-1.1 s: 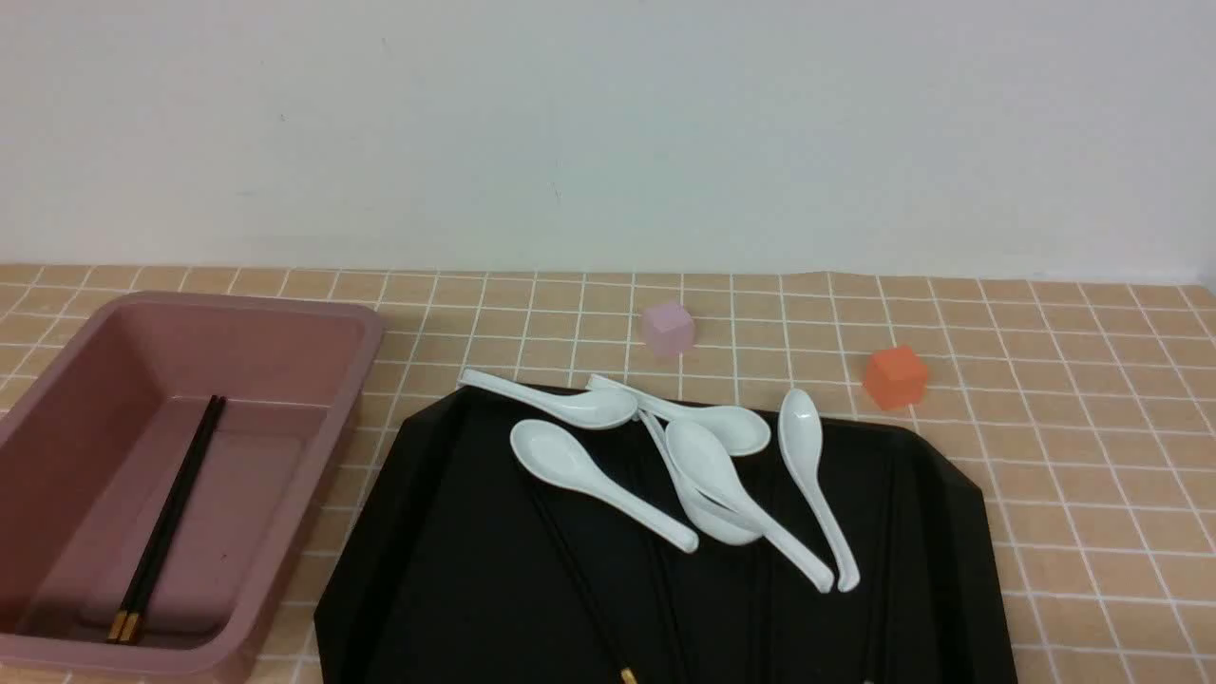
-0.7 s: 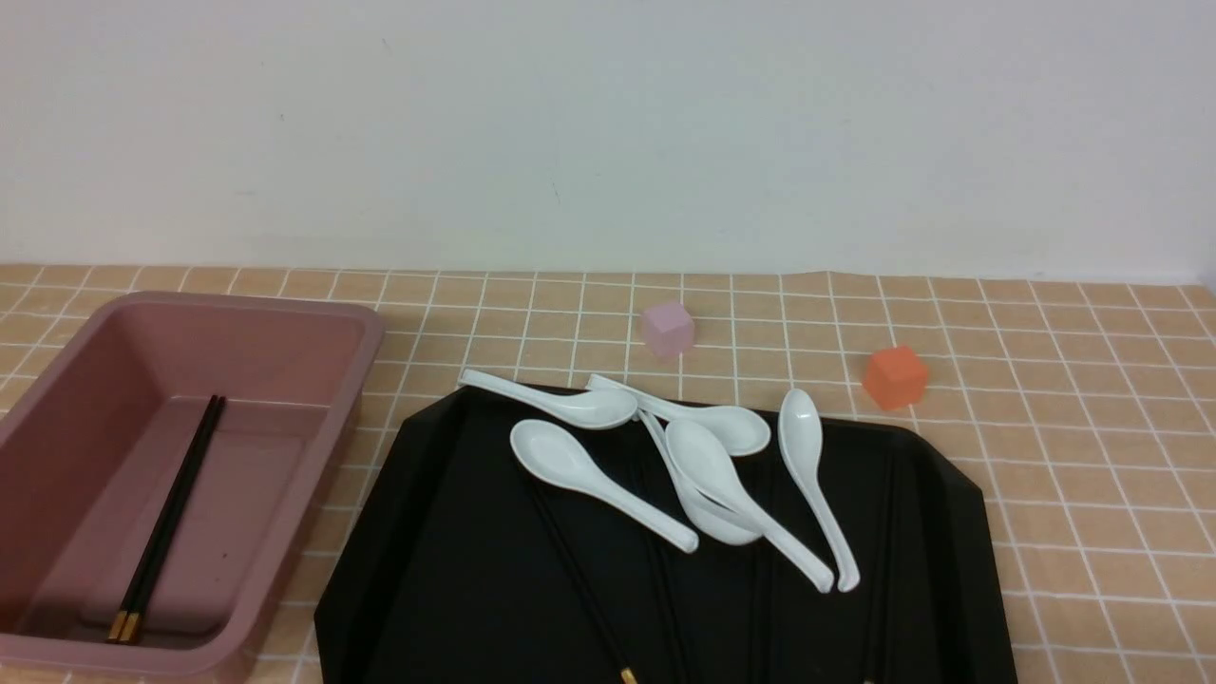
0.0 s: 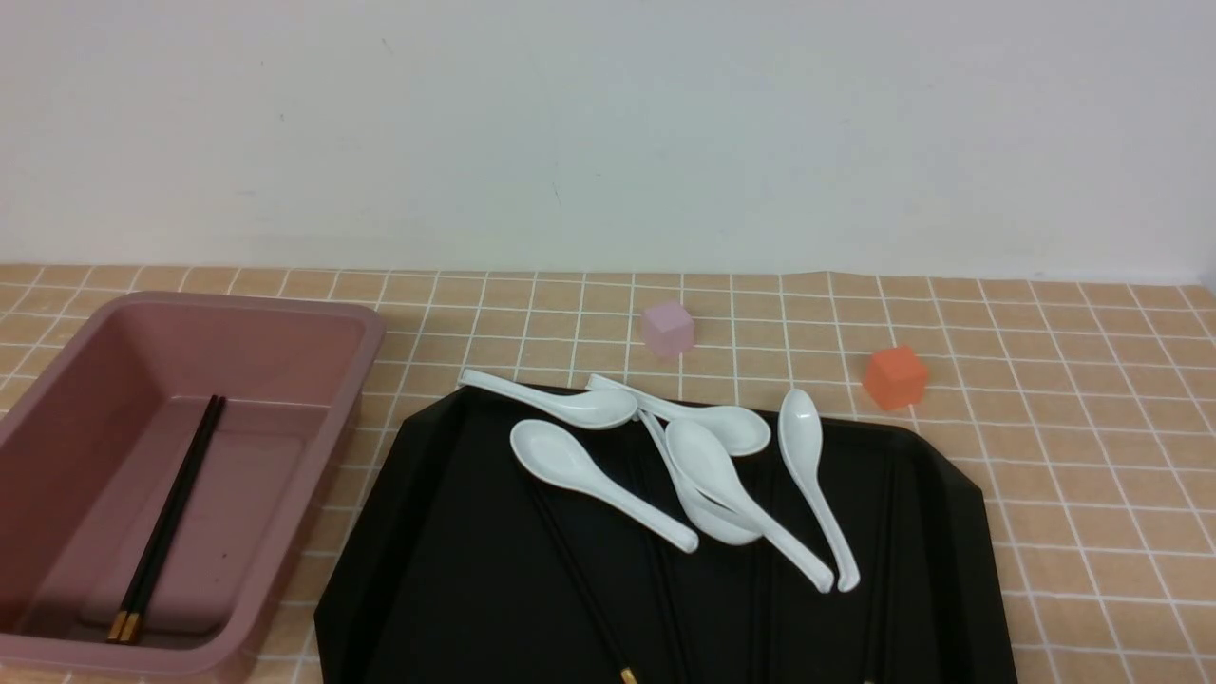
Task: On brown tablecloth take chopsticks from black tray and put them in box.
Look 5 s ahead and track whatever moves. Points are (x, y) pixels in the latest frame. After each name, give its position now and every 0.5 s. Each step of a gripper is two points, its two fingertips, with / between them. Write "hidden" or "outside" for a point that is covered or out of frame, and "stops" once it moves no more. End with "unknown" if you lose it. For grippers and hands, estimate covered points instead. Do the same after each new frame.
black chopsticks with gold bands: (580, 581) (580, 581) (580, 581) (580, 581) (580, 581) (580, 581) (580, 581) (575, 581) (519, 549) (321, 383) (279, 432)
robot's left gripper: outside outside (35, 611)/(33, 608) outside (497, 646)/(511, 641) (571, 678)/(627, 641) (589, 658)/(639, 624) (597, 653)/(625, 636) (541, 619)/(559, 614) (244, 370)/(268, 367) (149, 427)/(170, 428)

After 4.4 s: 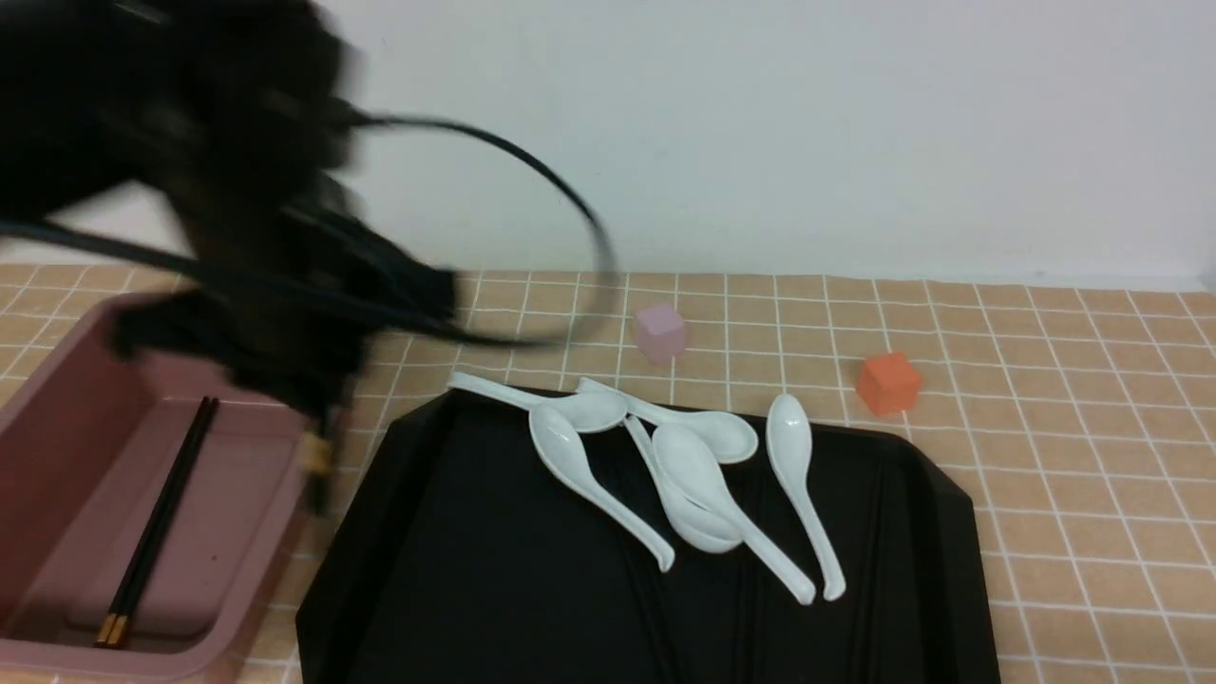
black chopsticks with gold bands: (327, 376) (284, 426) (242, 475) (200, 524) stops
robot's left gripper: (318, 399)/(342, 396) (133, 408)/(155, 408) (140, 487)/(194, 489) (137, 434)/(137, 434) outside outside (28, 589)/(28, 589) outside outside stops

